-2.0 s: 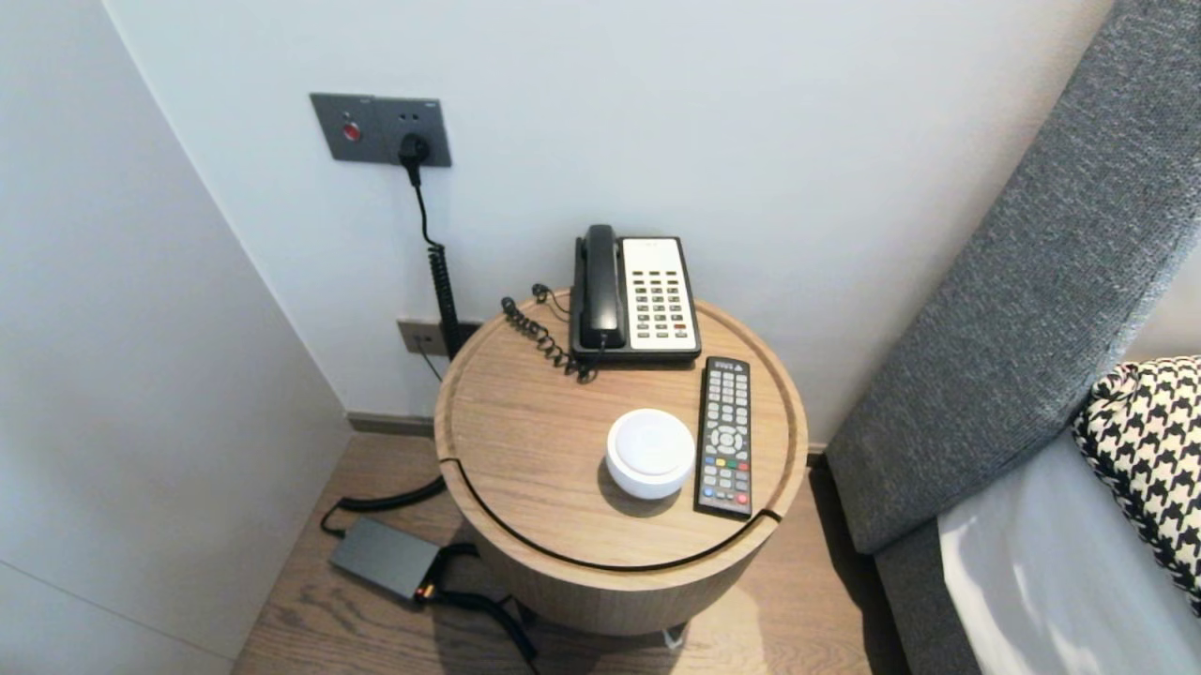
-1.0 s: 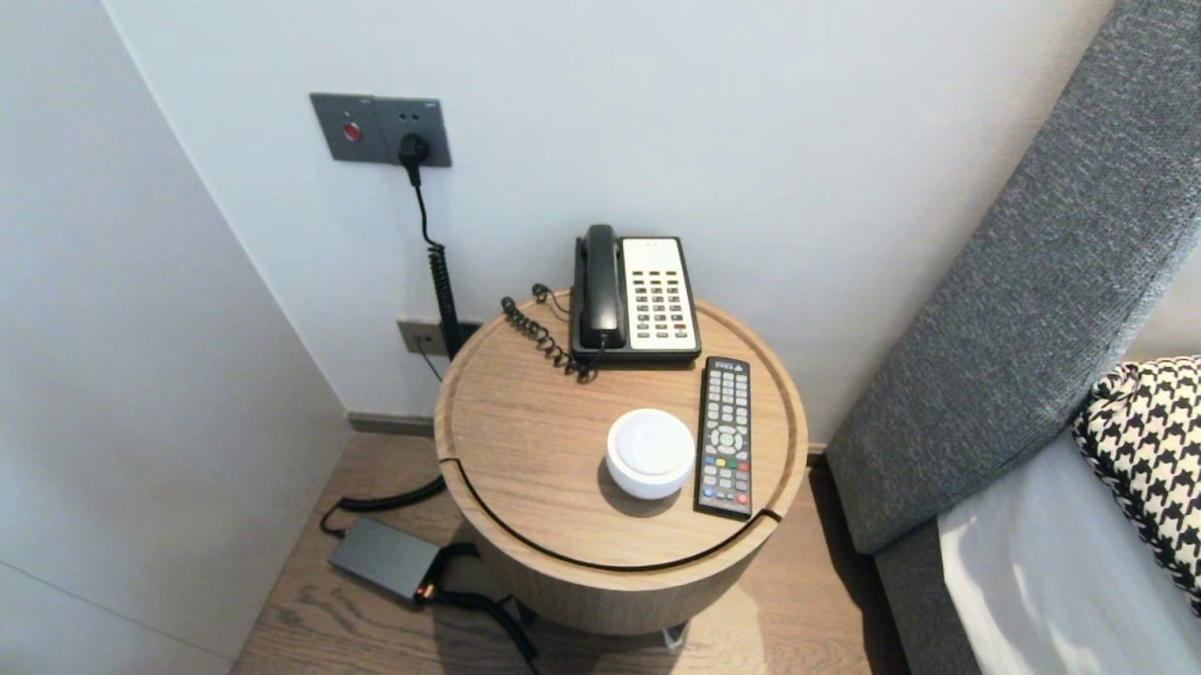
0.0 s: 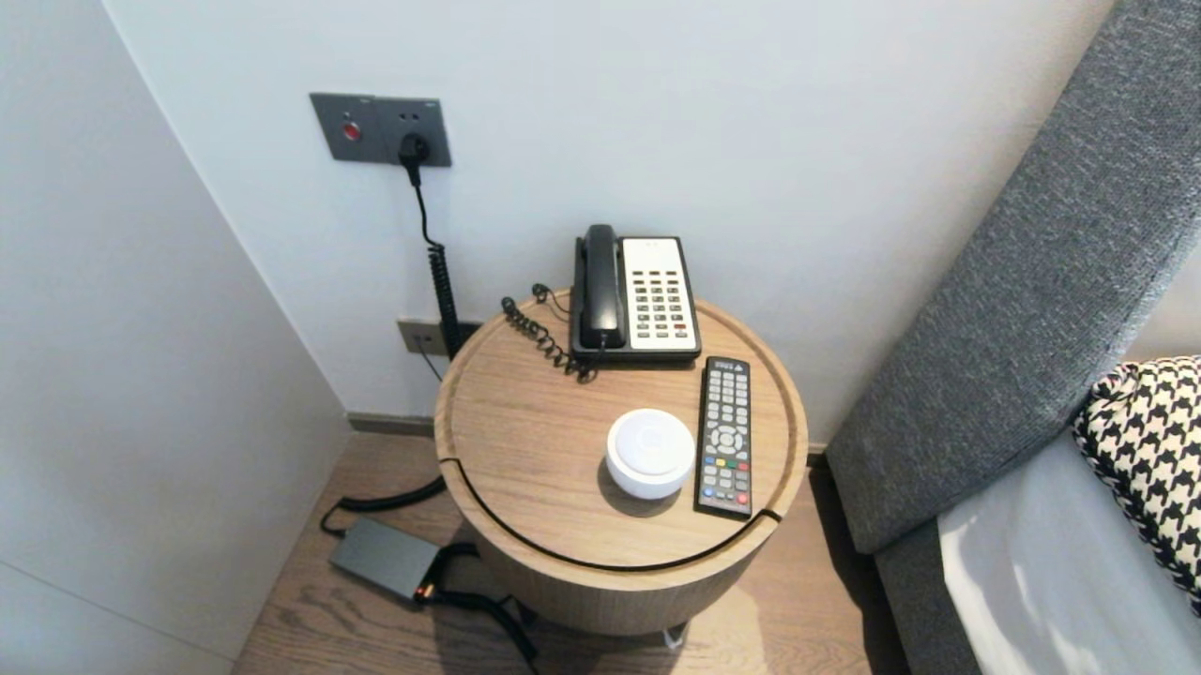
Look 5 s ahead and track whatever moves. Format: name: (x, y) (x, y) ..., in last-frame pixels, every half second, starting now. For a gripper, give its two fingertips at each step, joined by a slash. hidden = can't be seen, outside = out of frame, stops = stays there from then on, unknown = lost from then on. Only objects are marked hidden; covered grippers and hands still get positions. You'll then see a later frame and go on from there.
robot's right gripper: outside (992, 476)/(995, 475) (754, 547)/(757, 545) (680, 536)/(683, 535) (687, 518)/(690, 516) (692, 525)/(695, 523) (701, 539)/(704, 538) (709, 546)/(712, 544) (709, 556)/(712, 555) (705, 560)/(708, 559) (705, 565)/(708, 563)

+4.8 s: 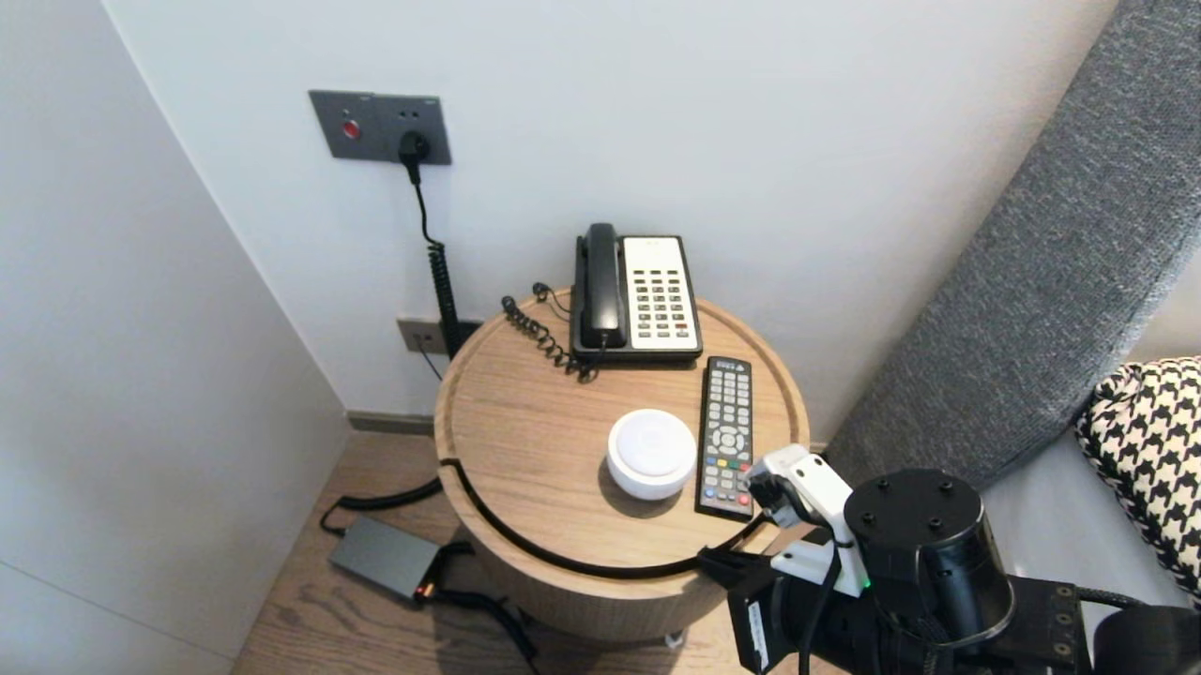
wooden nightstand drawer: (608, 540) (604, 556) (602, 572) (598, 590) (594, 608) (590, 625) (587, 639) (583, 653) (582, 662) stops
robot's right gripper: (704, 561)/(707, 559) (705, 574)/(707, 572) (704, 587)/(707, 585) (710, 614)/(713, 611) (708, 636)/(711, 633) (713, 646)/(716, 643) outside outside outside outside outside/(709, 673)

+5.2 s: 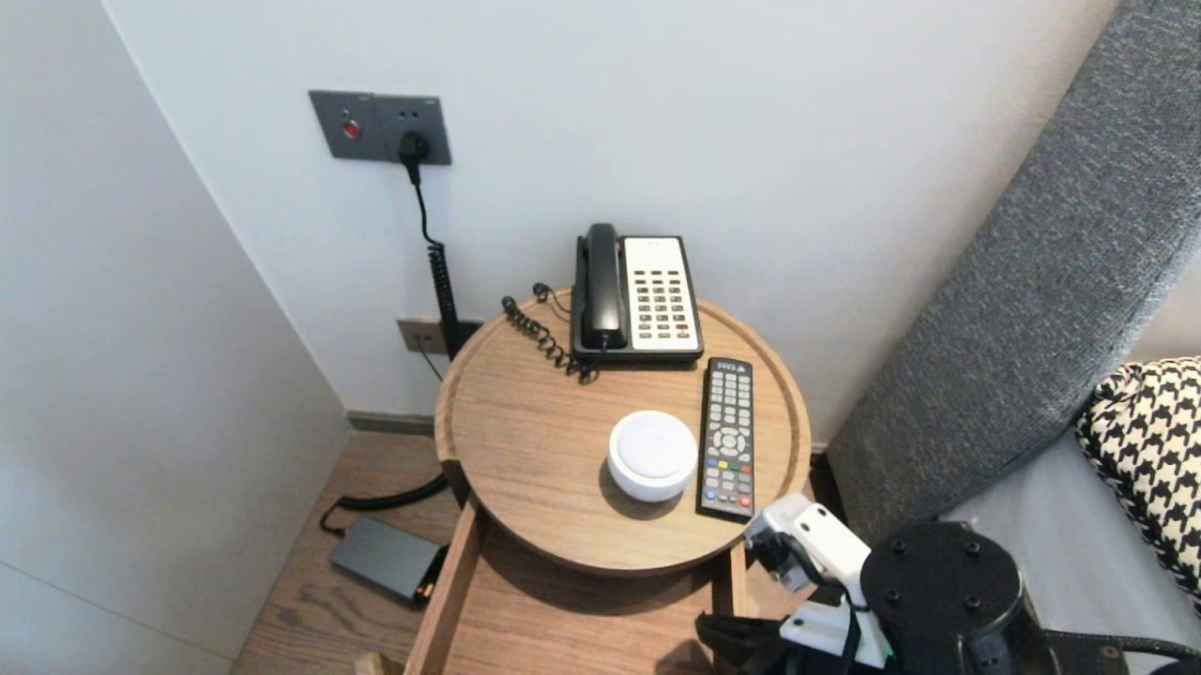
robot's right gripper: (700, 624)/(703, 621) (710, 492)/(713, 491) (730, 356)/(734, 356) (670, 283)/(674, 283) (654, 370)/(657, 369) (636, 406)/(690, 384) (626, 399)/(709, 367) (598, 419)/(691, 382) (579, 431)/(674, 394) (584, 441)/(676, 402) (595, 457)/(686, 415)

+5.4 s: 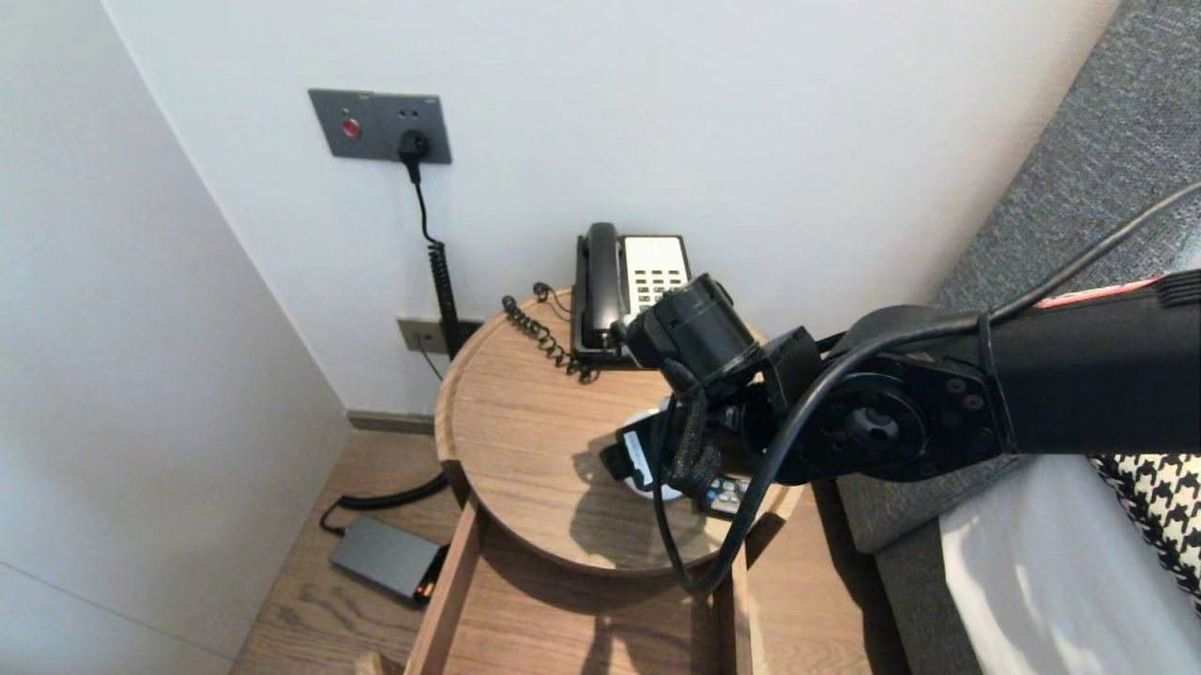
robot's right gripper: (606, 456)/(696, 416) (618, 452)/(689, 420) (613, 443)/(685, 413) (589, 429)/(667, 397) (500, 576)/(592, 506) outside/(537, 622) outside/(510, 661) outside/(506, 658) outside/(512, 632) outside/(510, 628) outside/(513, 623)

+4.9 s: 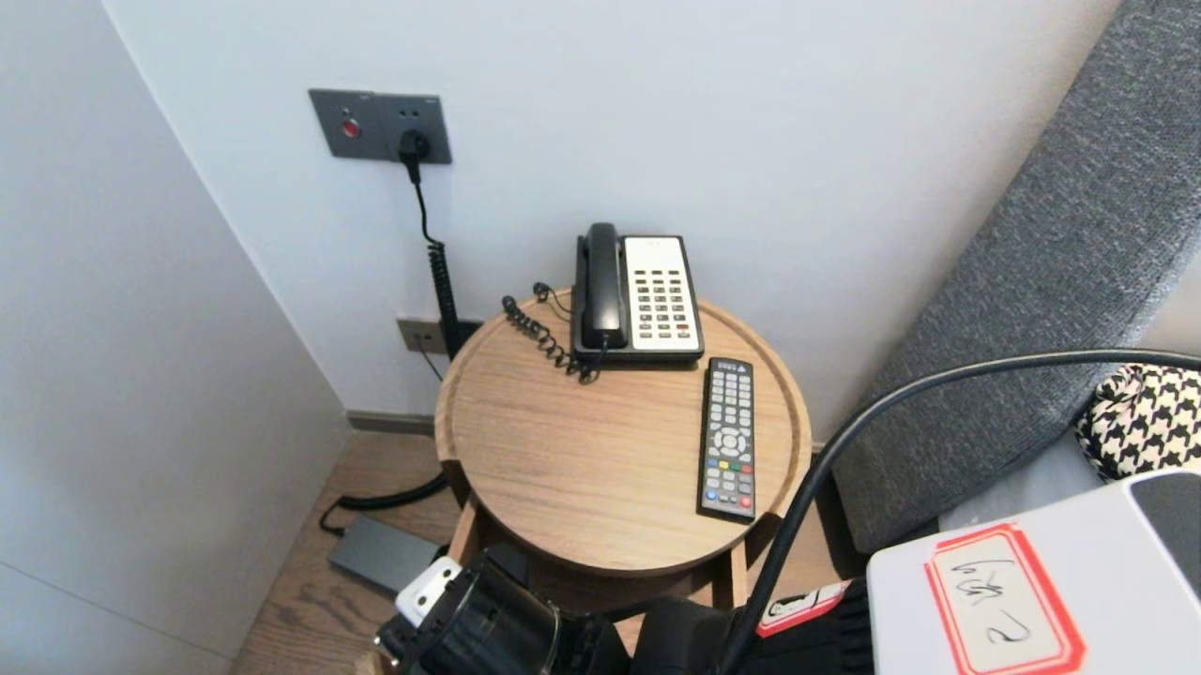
robot's right gripper: outside/(514, 626) outside/(521, 626) outside/(523, 627) outside/(524, 622) outside/(528, 614) outside/(528, 603) outside/(526, 569) (413, 641)/(524, 528) (413, 560)/(532, 458) (572, 386)/(579, 382) (669, 322)/(672, 321)

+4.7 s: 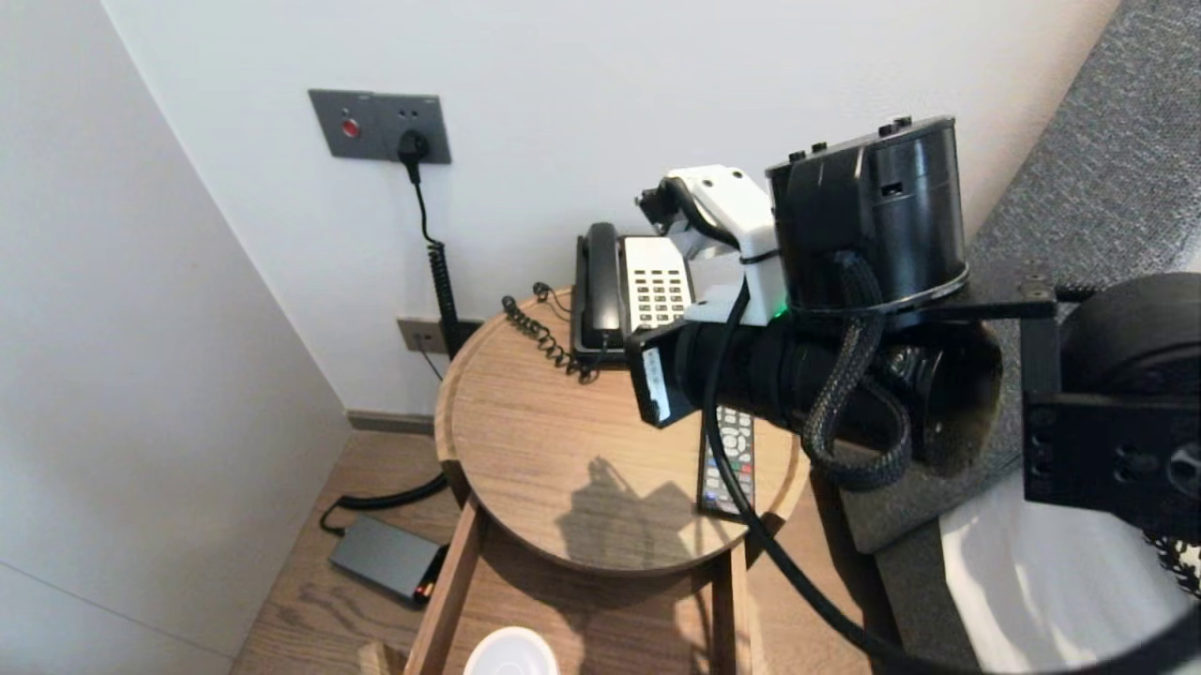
robot's right gripper: (631, 334)/(635, 332) (682, 330)/(686, 329) (709, 355)/(716, 355) (692, 374)/(755, 370) (704, 396)/(789, 394) (686, 399)/(780, 404) (672, 407)/(767, 415) (669, 411)/(764, 419) (670, 399)/(766, 413) (677, 406)/(774, 418) (699, 412)/(753, 419)

